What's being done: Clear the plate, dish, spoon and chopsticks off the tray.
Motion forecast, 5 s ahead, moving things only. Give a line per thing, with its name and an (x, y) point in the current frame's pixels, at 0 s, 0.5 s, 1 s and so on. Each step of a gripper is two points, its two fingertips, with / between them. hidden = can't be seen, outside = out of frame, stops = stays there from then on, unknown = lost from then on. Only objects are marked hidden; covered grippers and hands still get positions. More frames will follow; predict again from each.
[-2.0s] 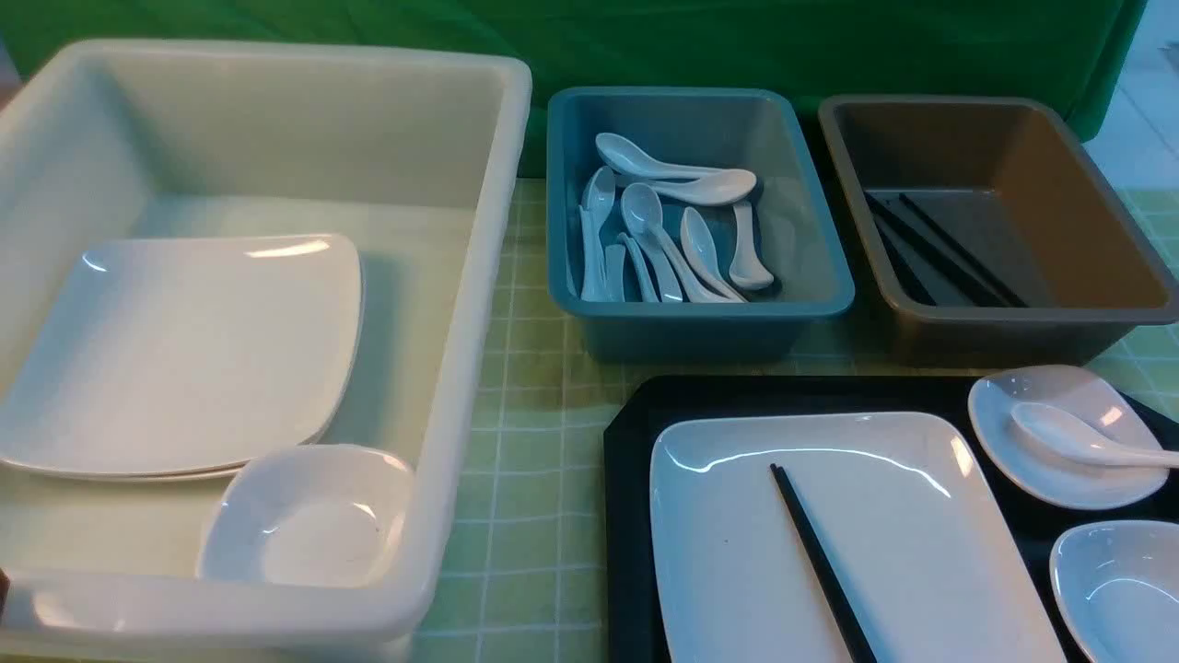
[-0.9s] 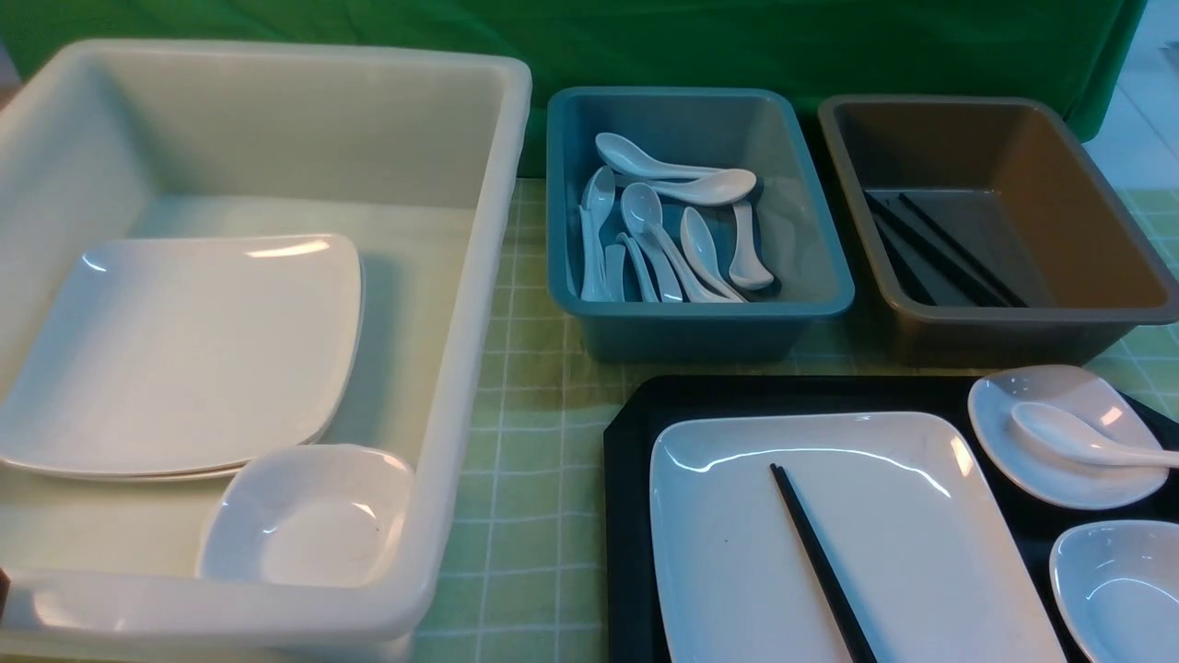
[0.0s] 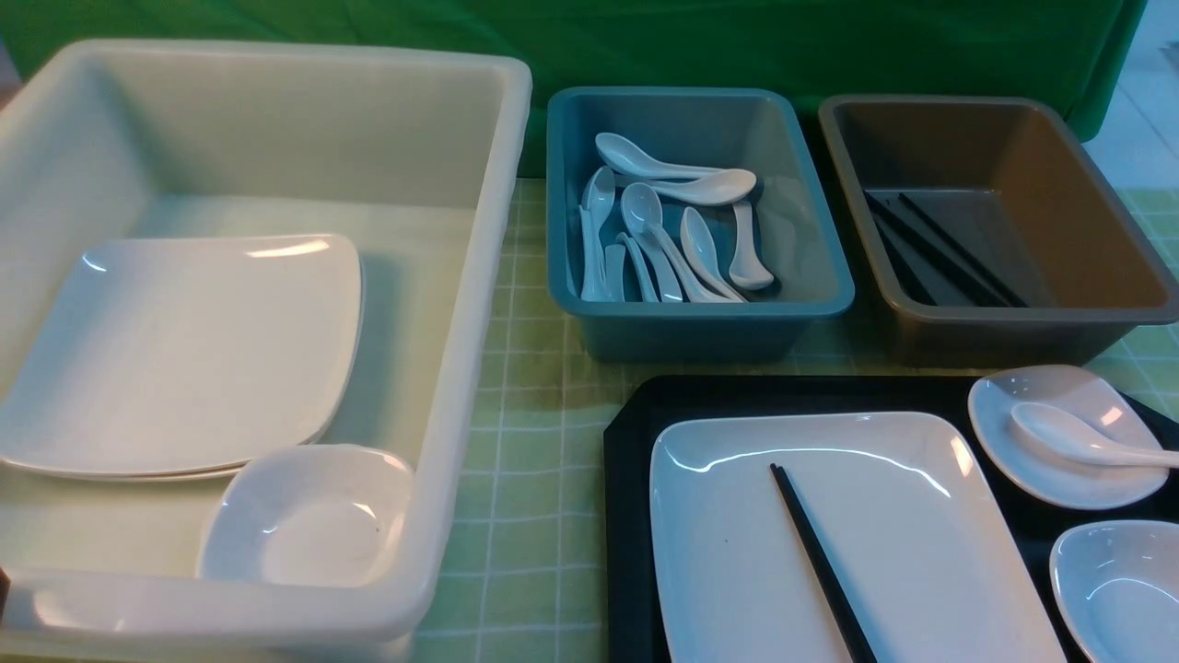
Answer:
black chopsticks: (827, 575) (827, 575) (827, 575) (827, 575) (827, 575) (827, 575) (881, 497) (972, 368) (1062, 239) (1072, 142) (934, 208)
robot's right gripper: outside outside outside outside/(1126, 661) outside outside outside outside (1010, 470)/(1030, 463) (1055, 147)/(1073, 145) (950, 212)/(977, 210)

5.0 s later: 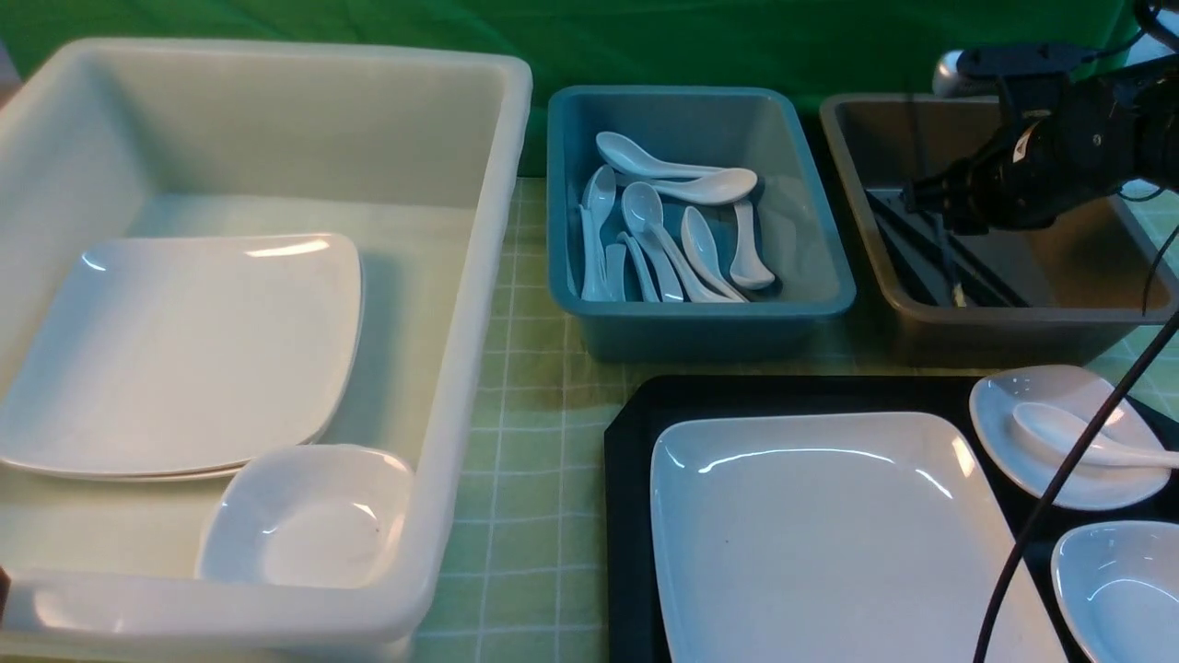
black chopsticks: (934, 208) (940, 258) stops
white soup spoon: (1094, 440) (1094, 440) (1094, 440) (1094, 440) (1098, 441) (1089, 426) (958, 328) (737, 162) (672, 190) (652, 250) (652, 250)
robot's right gripper: (950, 212)/(977, 210) (1121, 216)/(1135, 213) outside outside outside outside (1071, 380)/(1083, 366) (764, 220)/(778, 214) (708, 261)/(763, 250) outside outside

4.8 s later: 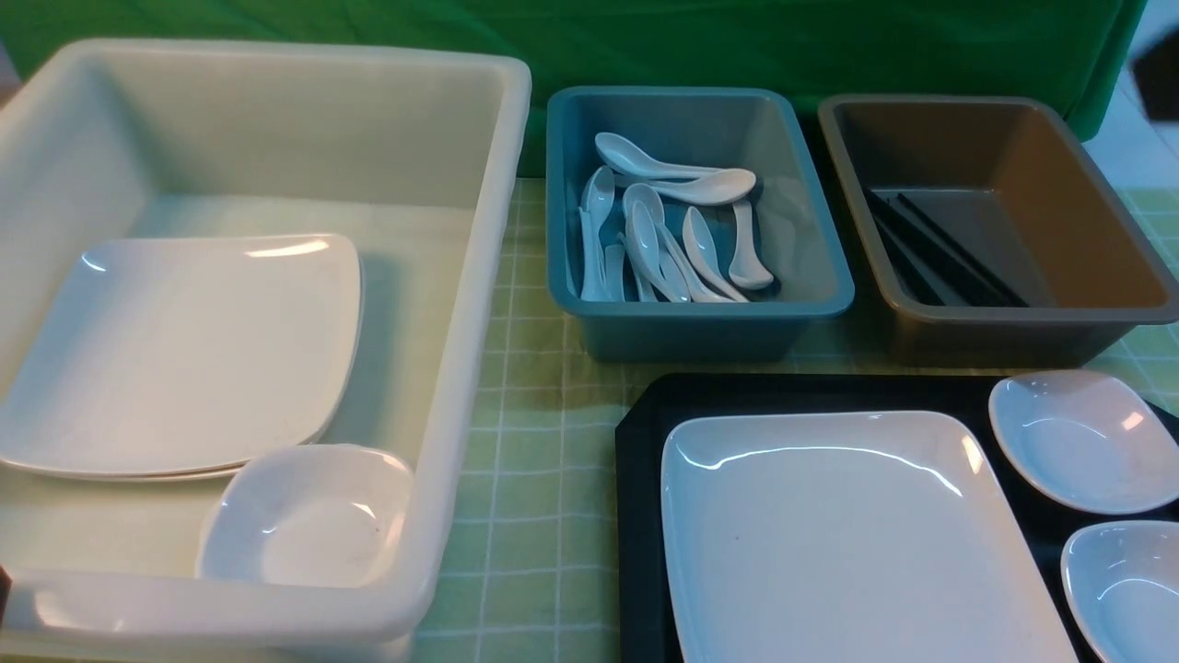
robot's left gripper: outside outside outside outside outside (285, 417)/(286, 417) outside outside outside outside outside

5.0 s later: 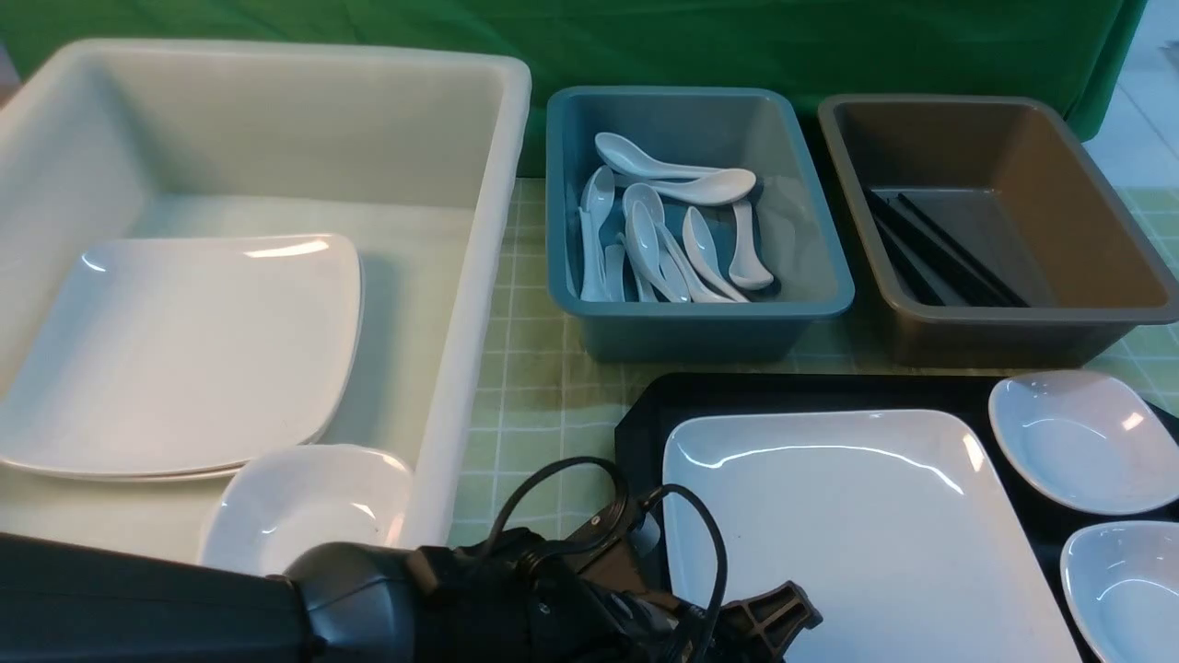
white square plate: (858, 556) (859, 554) (860, 552) (838, 464) (563, 262) (179, 195) (165, 232) (161, 269) (173, 307) (184, 344) (177, 344)
robot's left gripper: outside outside (724, 645)/(730, 642) (705, 570)/(710, 567) (220, 241)/(225, 236) outside outside outside outside outside (82, 256)/(83, 255)

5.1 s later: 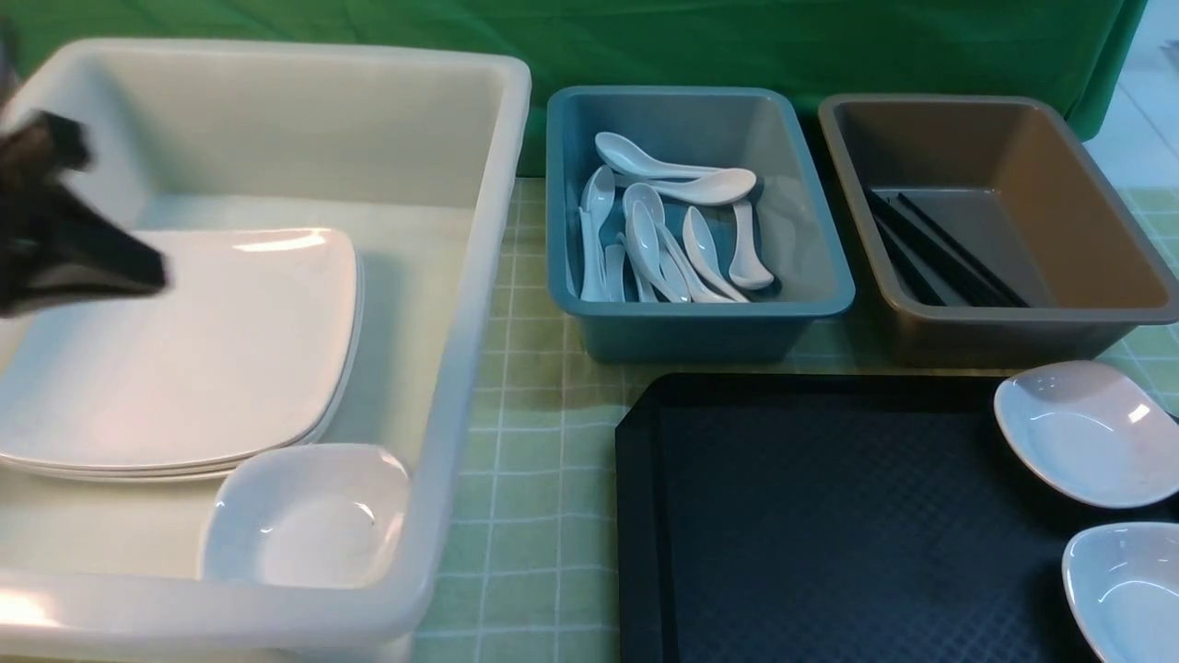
small white dish: (1148, 600) (1148, 600) (1148, 600) (1148, 600) (1134, 585) (1068, 506) (545, 381) (322, 402) (301, 497) (304, 512) (304, 515)
robot's left gripper: (163, 271)/(164, 271) (383, 391)/(387, 390) (288, 409)/(302, 409) (277, 402)/(293, 402) (275, 402)/(294, 401) (197, 359)/(219, 357) (4, 275)/(6, 273) outside outside stops
robot's right gripper: outside outside outside outside outside (1030, 605)/(1035, 601) (431, 348)/(434, 342) (319, 473)/(319, 467) (302, 552)/(300, 541) (336, 565)/(322, 499) (577, 72)/(578, 68)

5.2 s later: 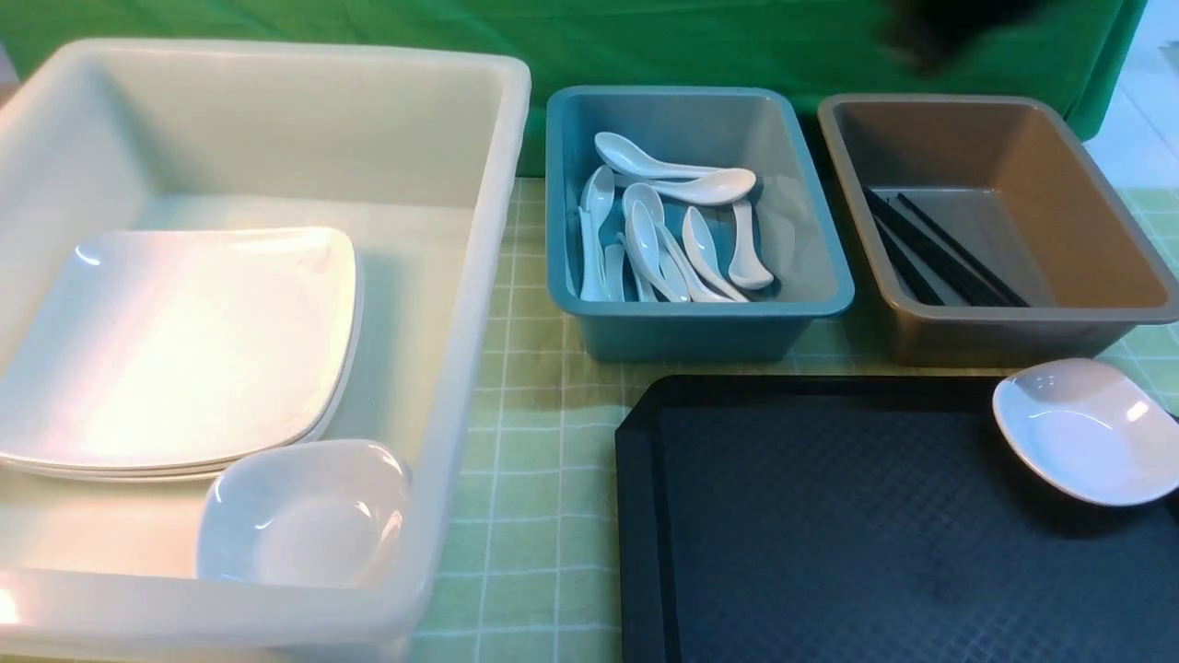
small white dish: (1091, 433) (1091, 433) (1091, 433) (1040, 398) (913, 312) (647, 362) (346, 445) (290, 474) (295, 488) (301, 502) (302, 505)
robot's right gripper: (910, 4)/(911, 4) (1028, 474)/(1075, 446) (994, 491)/(1037, 456) (1033, 475)/(1041, 467) (960, 408)/(964, 404) (344, 388)/(346, 381) (298, 511)/(299, 505) (305, 534)/(309, 480) (420, 259)/(422, 253) outside (1096, 472)/(1097, 467)

